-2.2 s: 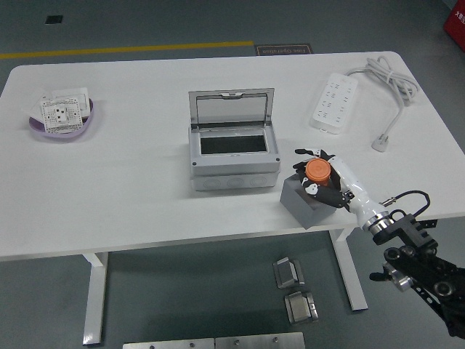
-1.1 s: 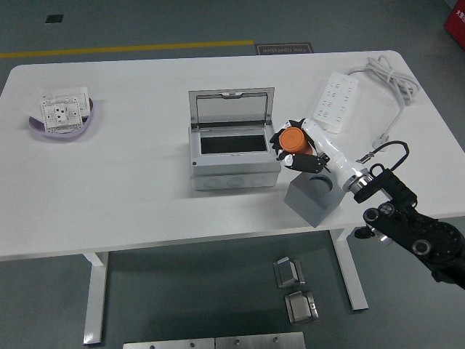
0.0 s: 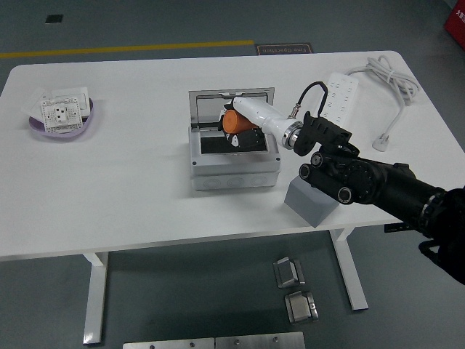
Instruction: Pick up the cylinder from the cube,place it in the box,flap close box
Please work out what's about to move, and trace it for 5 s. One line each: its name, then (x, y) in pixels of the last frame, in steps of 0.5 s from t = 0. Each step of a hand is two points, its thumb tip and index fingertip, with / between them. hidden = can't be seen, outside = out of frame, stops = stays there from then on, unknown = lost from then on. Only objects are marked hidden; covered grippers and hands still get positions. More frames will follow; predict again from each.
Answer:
orange cylinder: (241, 121) (243, 126) (236, 132) (227, 145) (229, 153) hidden hidden hidden hidden hidden hidden
transparent hinged box lid: (232, 108) (232, 108) (232, 108) (232, 108) (232, 108) (232, 108) (232, 108) (232, 109) (232, 118) (233, 130) (234, 139)
white and black robot hand: (227, 136)/(219, 125) (229, 140)/(221, 127) (222, 143)/(215, 114) (223, 143)/(220, 98) (231, 125)/(229, 74) (205, 89)/(207, 34) (221, 95)/(234, 52) (225, 107)/(230, 72) (223, 129)/(222, 93) (229, 145)/(226, 109) (268, 138)/(268, 100)

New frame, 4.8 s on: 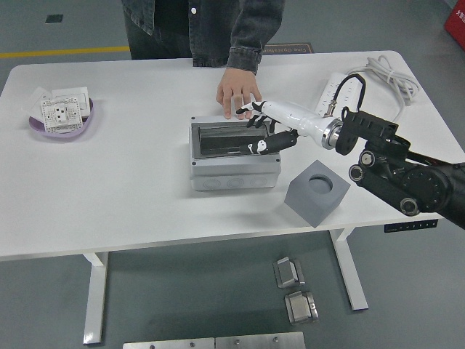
white and black robot hand: (240, 148)/(237, 111) (309, 122)/(314, 82) (368, 134)/(349, 83) (389, 135)/(372, 79) (392, 136)/(372, 81) (400, 131)/(380, 76) (409, 128)/(391, 72) (412, 128)/(394, 72) (410, 129)/(391, 73) (407, 130)/(386, 75) (405, 129)/(383, 74)
human hand: (219, 102)/(227, 118) (217, 97)/(227, 118) (73, 45)/(84, 53) outside outside outside outside outside outside outside outside

